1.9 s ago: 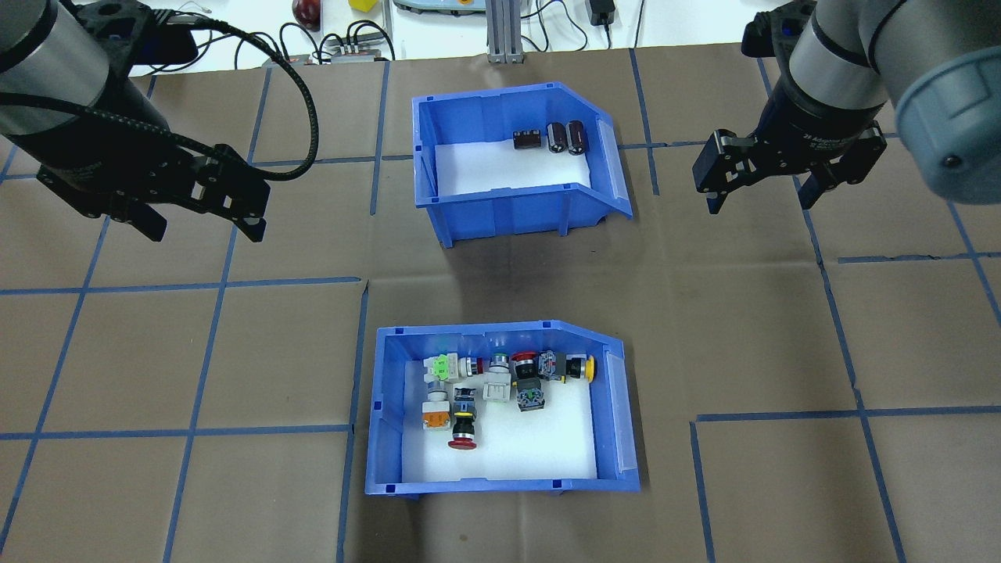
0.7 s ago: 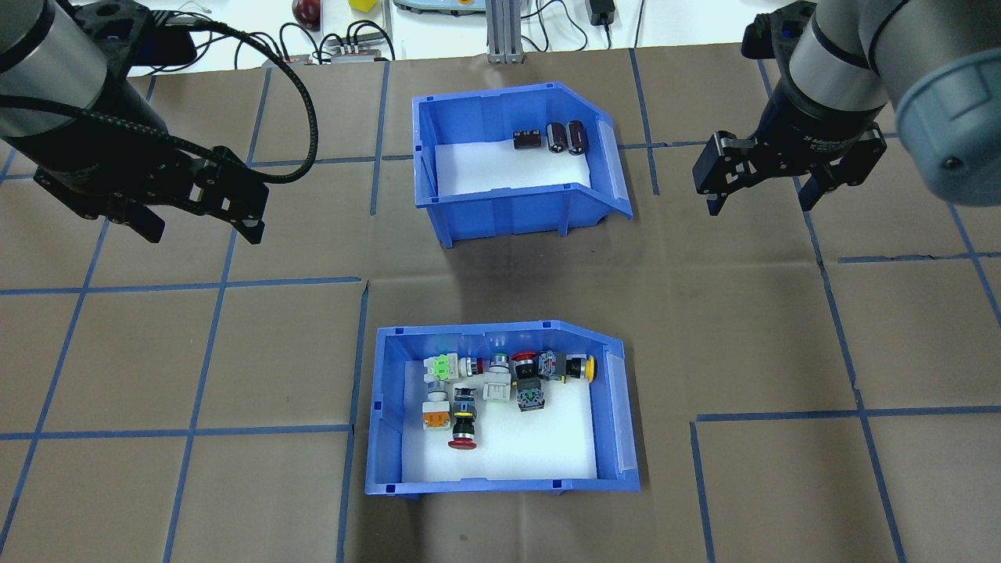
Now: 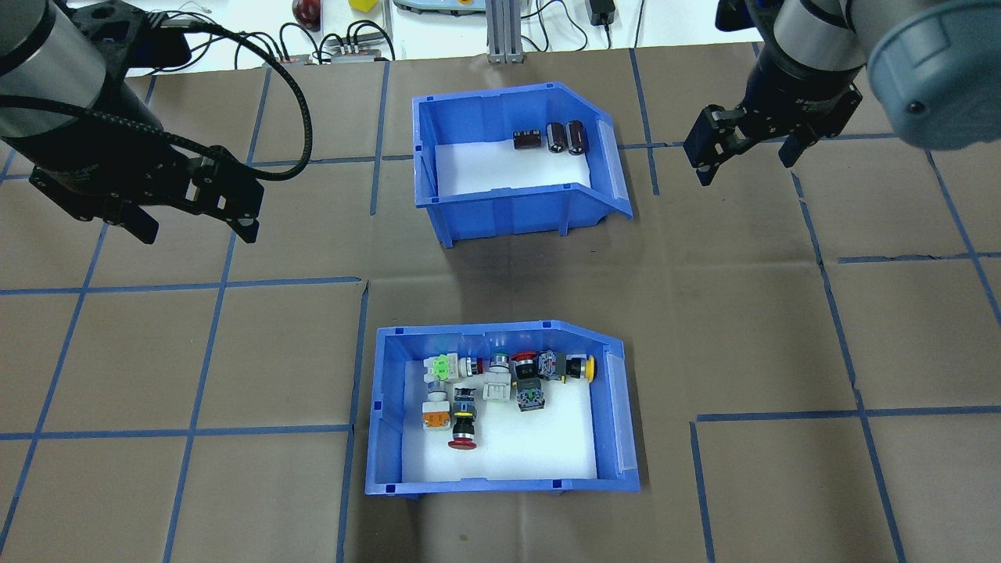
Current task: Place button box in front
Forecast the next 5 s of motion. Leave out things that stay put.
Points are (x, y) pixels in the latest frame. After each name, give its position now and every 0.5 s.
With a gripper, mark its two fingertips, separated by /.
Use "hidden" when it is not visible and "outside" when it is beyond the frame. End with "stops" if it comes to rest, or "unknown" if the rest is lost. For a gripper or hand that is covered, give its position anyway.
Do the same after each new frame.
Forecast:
blue bin with black capacitors: (516, 163) (516, 163) (516, 163) (516, 163) (516, 163) (516, 163) (516, 163) (516, 163) (520, 155) (553, 126) (667, 93)
robot's left gripper: (157, 234)/(250, 234) (156, 241)/(250, 234) (151, 342)/(248, 300) (210, 472)/(272, 384) (294, 536)/(325, 440) (356, 546)/(373, 455) (426, 510)/(434, 429) (445, 513)/(453, 435) (446, 524)/(452, 448) (464, 518)/(466, 466) (480, 498)/(480, 495)
robot's right gripper: (704, 180)/(781, 164) (693, 160)/(751, 126) (644, 156)/(670, 106) (567, 171)/(572, 119) (494, 194)/(494, 142) (481, 221)/(481, 172) (489, 225)/(488, 177) (497, 217)/(497, 207) (507, 202)/(506, 198) (550, 166)/(549, 162) (660, 132)/(660, 128)

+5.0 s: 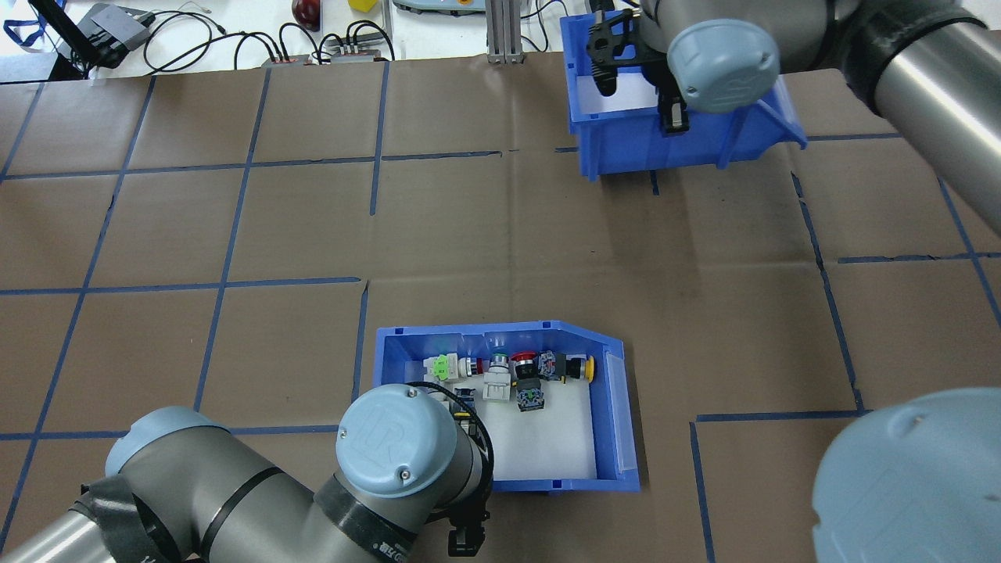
blue bin with buttons: (500, 408) (502, 404) (466, 326) (444, 252) (476, 188) (514, 167) (524, 164) (524, 154) (514, 156) stops
blue bin with black capacitors: (676, 91) (755, 87) (790, 104) (811, 116) (812, 117) (812, 117) (812, 117) (812, 119) (815, 125) (806, 192) (798, 235)
robot's left gripper: (482, 499)/(482, 497) (496, 494)/(496, 494) (458, 410)/(458, 410) (425, 300)/(425, 299) (467, 218)/(467, 218) (499, 214)/(499, 213) (503, 211)/(503, 209) (504, 206)/(507, 180) (481, 212)/(486, 164) (444, 203)/(466, 152) (350, 202)/(403, 157)
robot's right gripper: (669, 131)/(668, 126) (757, 125)/(756, 120) (807, 148)/(805, 144) (820, 160)/(818, 155) (820, 160)/(819, 156) (821, 160)/(819, 155) (821, 161)/(819, 156) (821, 162)/(819, 157) (822, 177)/(821, 171) (817, 244)/(815, 239) (812, 301)/(810, 295)

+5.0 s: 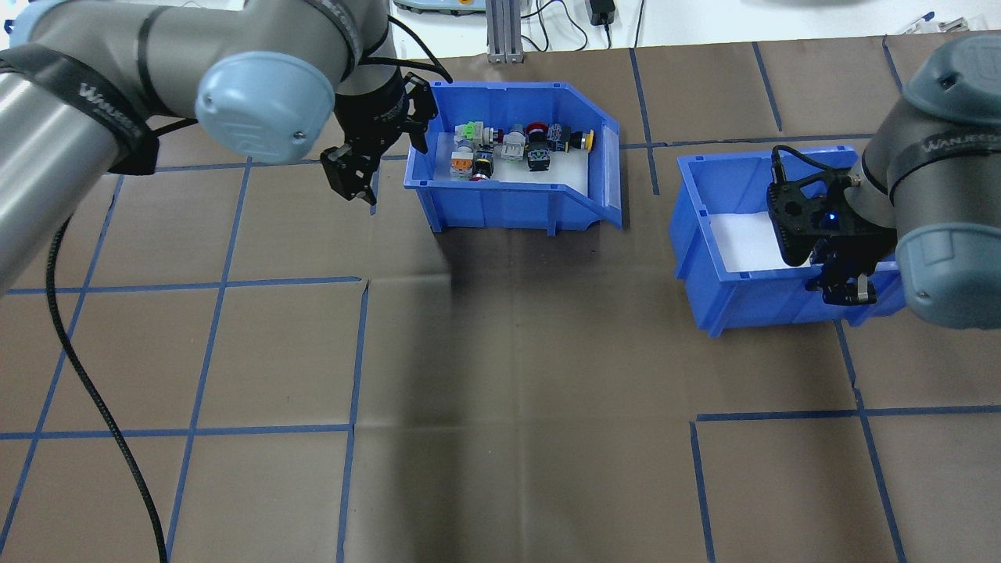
blue bin with black capacitors: (798, 238) (792, 274) (750, 305) (703, 317) (620, 335) (583, 347) (576, 349) (569, 352) stops
robot's left gripper: (341, 203)/(396, 159) (215, 220)/(301, 197) (165, 229)/(254, 235) (183, 247)/(265, 261) (196, 245)/(274, 259) (194, 242)/(274, 256) (193, 238)/(273, 252) (191, 236)/(271, 250) stops
robot's right gripper: (811, 305)/(809, 299) (803, 336)/(802, 329) (746, 370)/(746, 363) (681, 391)/(680, 383) (605, 409)/(605, 401) (562, 422)/(562, 414) (559, 423)/(559, 415) (557, 455)/(554, 391) (555, 452)/(555, 379) (597, 411)/(605, 333) (700, 318)/(740, 248)

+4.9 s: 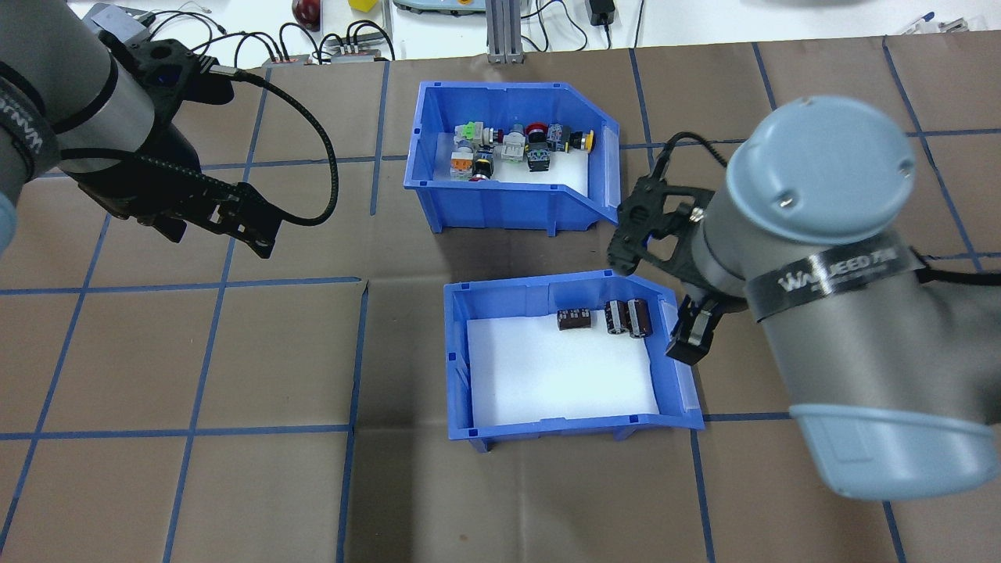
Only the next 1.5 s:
robot's right gripper: (679, 338)/(710, 265) (741, 262)/(815, 220) (728, 206)/(820, 204) (713, 214)/(804, 222)

